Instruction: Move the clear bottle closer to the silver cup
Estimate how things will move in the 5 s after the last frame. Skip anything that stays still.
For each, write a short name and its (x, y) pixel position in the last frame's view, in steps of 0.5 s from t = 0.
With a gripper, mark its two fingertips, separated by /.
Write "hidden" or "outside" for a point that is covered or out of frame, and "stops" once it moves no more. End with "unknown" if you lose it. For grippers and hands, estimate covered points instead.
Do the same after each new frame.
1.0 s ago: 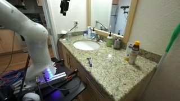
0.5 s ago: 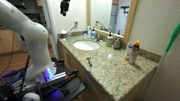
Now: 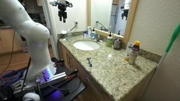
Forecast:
gripper: (65, 22)/(61, 21) (64, 23)/(61, 21) (66, 24)/(63, 22) (67, 26)/(65, 24) (69, 30)/(68, 27) (70, 31)/(68, 28) (70, 33)/(69, 30) (70, 34)/(69, 31) stops

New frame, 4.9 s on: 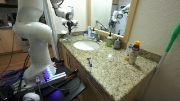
clear plastic bottle: (69, 36) (69, 35) (69, 32) (67, 19) (79, 20) (87, 21) (95, 26) (104, 31) (111, 33) (117, 35) (121, 41)
gripper: (70, 34)/(69, 32) (70, 34)/(69, 32) (69, 30)/(69, 28) (67, 17)/(66, 15) (75, 20)/(75, 18) (88, 18)/(89, 16) (92, 23)/(94, 20) (103, 27)/(106, 25) (106, 30)/(110, 28) (115, 33)/(120, 31) (120, 40)/(125, 38)

